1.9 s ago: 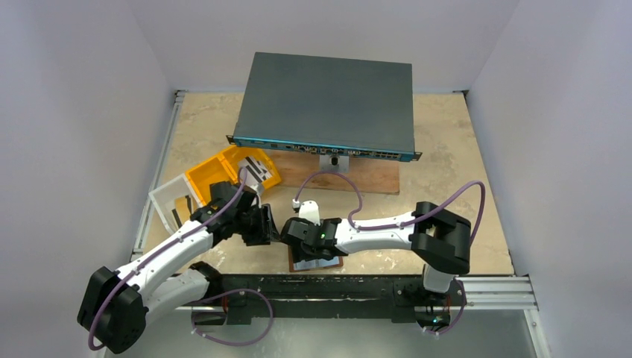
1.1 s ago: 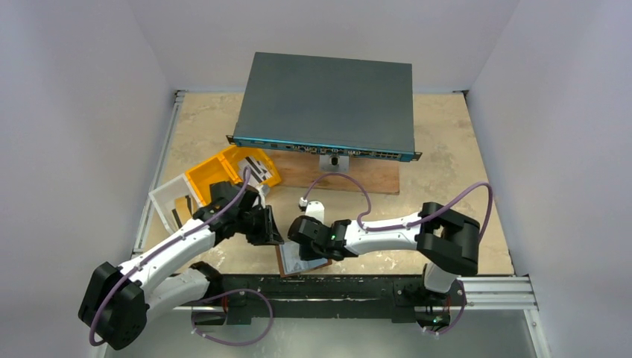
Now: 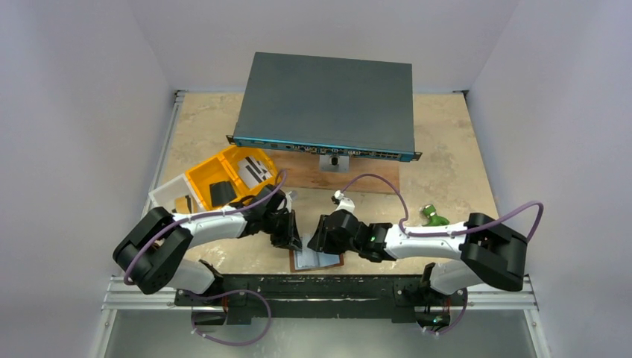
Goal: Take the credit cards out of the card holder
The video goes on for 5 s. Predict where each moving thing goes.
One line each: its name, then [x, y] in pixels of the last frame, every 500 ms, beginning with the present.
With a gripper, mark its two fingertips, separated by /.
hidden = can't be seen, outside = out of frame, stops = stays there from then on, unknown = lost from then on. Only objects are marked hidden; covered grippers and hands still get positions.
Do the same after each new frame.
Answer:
robot's left gripper: [304, 249]/[304, 249] [304, 249]/[304, 249] [324, 245]/[324, 245] [330, 247]/[330, 247] [306, 243]/[306, 243] [296, 247]/[296, 247] [299, 248]/[299, 248] [300, 249]/[300, 249] stops
robot's right gripper: [309, 245]/[315, 245] [309, 242]/[317, 243] [320, 237]/[328, 238] [328, 238]/[337, 239] [315, 244]/[324, 244] [305, 249]/[313, 248] [307, 252]/[315, 251] [308, 252]/[315, 252] [312, 249]/[319, 250] [320, 249]/[323, 250] [320, 251]/[322, 252]

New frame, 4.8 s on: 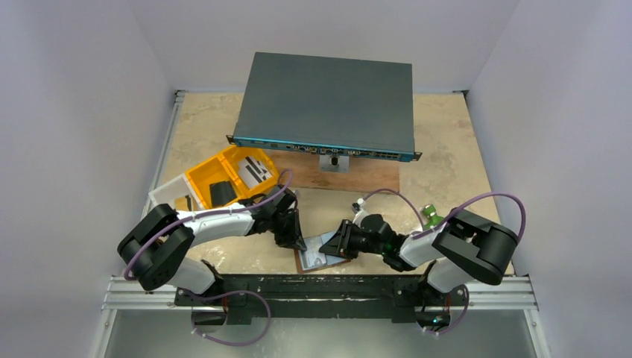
white credit card: [314, 253] [315, 253] [317, 252] [320, 251] [321, 250] [323, 249] [327, 247] [334, 246] [333, 237] [320, 226] [309, 223]
robot's left gripper: [305, 248]/[305, 248] [305, 248]/[305, 248] [301, 245]/[301, 245] [301, 245]/[301, 245] [301, 245]/[301, 245] [300, 244]/[300, 244] [300, 244]/[300, 244] [298, 244]/[298, 244] [291, 238]/[295, 238] [289, 229]/[302, 226] [298, 228]/[306, 224]
robot's right gripper: [320, 250]/[322, 251] [323, 252]/[323, 252] [326, 251]/[326, 251] [330, 250]/[331, 251] [323, 251]/[324, 251] [327, 248]/[327, 248] [333, 246]/[333, 246] [339, 243]/[339, 243] [338, 238]/[338, 238] [325, 226]/[325, 226] [315, 222]/[315, 222]

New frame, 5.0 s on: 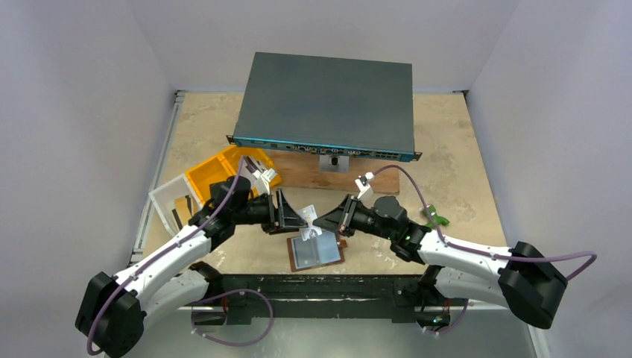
white credit card: [308, 222] [307, 221] [287, 206] [266, 191] [252, 178] [252, 172] stops
robot's left gripper: [299, 228]/[306, 224] [305, 222]/[305, 222] [291, 218]/[291, 218] [261, 201]/[261, 201] [249, 174]/[249, 174] [246, 169]/[250, 163] [240, 176]/[246, 169] [267, 215]/[275, 211] [277, 238]/[286, 236] [272, 238]/[281, 235] [269, 234]/[278, 232]
robot's right gripper: [314, 222]/[314, 222] [313, 222]/[314, 223] [313, 213]/[327, 219] [321, 209]/[337, 212] [324, 209]/[342, 211] [322, 208]/[341, 210] [321, 206]/[342, 208] [314, 218]/[337, 218] [306, 235]/[328, 233] [298, 244]/[314, 241] [296, 249]/[309, 246]

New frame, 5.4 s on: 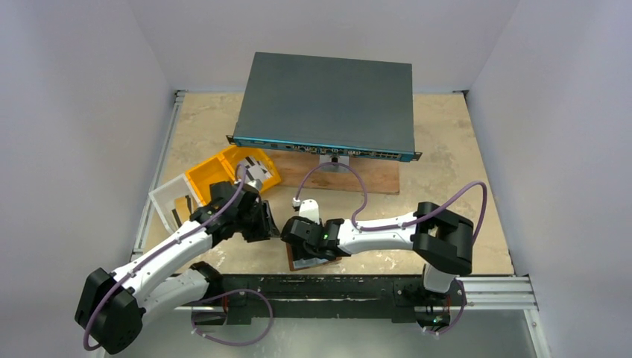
robot's left gripper: [271, 237]/[279, 234] [278, 238]/[282, 237] [289, 243]/[290, 243] [295, 250]/[295, 250] [296, 250]/[296, 250] [297, 248]/[297, 248] [314, 248]/[314, 248] [319, 247]/[319, 247] [311, 244]/[311, 244] [287, 247]/[287, 247] [286, 249]/[286, 249]
robot's right gripper: [296, 251]/[308, 248] [300, 250]/[303, 250] [299, 251]/[299, 251] [307, 252]/[307, 252] [308, 245]/[312, 245] [307, 238]/[314, 238] [323, 235]/[330, 237] [326, 239]/[333, 241] [318, 240]/[325, 240] [301, 249]/[308, 248] [298, 252]/[305, 252]

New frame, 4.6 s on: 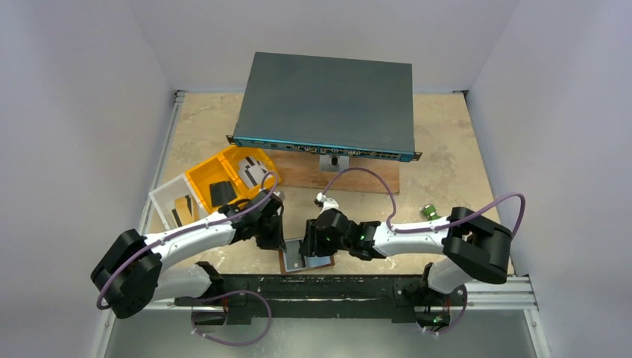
black credit card: [295, 255] [297, 254] [298, 254] [300, 254] [302, 254] [305, 253] [307, 253] [310, 252] [310, 252] [316, 251] [315, 250]
robot's right gripper: [300, 250]/[307, 250] [298, 253]/[305, 252] [298, 253]/[305, 252] [300, 252]/[306, 252] [306, 251]/[308, 251] [312, 251]/[312, 251] [314, 250]/[314, 250] [317, 250]/[318, 250] [315, 251]/[315, 251] [322, 248]/[324, 249] [318, 248]/[318, 248]

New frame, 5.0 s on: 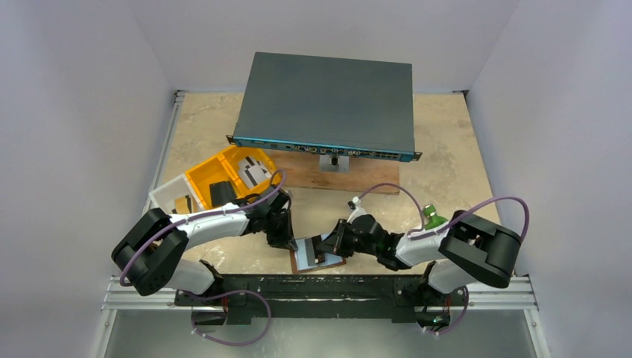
black credit card: [315, 250] [326, 247] [332, 244] [328, 236] [318, 229] [313, 225] [306, 224] [304, 223] [275, 223] [251, 213] [234, 199]
robot's left gripper: [296, 248]/[296, 248] [294, 247]/[294, 247] [289, 243]/[290, 243] [288, 225]/[301, 222] [294, 223]/[303, 220] [298, 224]/[304, 221] [302, 223]/[305, 221] [304, 222]/[304, 222] [278, 223]/[278, 223] [234, 210]/[234, 210] [214, 189]/[214, 189]
robot's right gripper: [318, 247]/[318, 247] [330, 244]/[330, 244] [336, 242]/[336, 242] [330, 231]/[330, 231] [321, 225]/[321, 225] [316, 222]/[316, 222] [309, 221]/[309, 221] [304, 217]/[310, 222] [311, 216]/[326, 222] [316, 219]/[335, 222] [319, 218]/[338, 219]

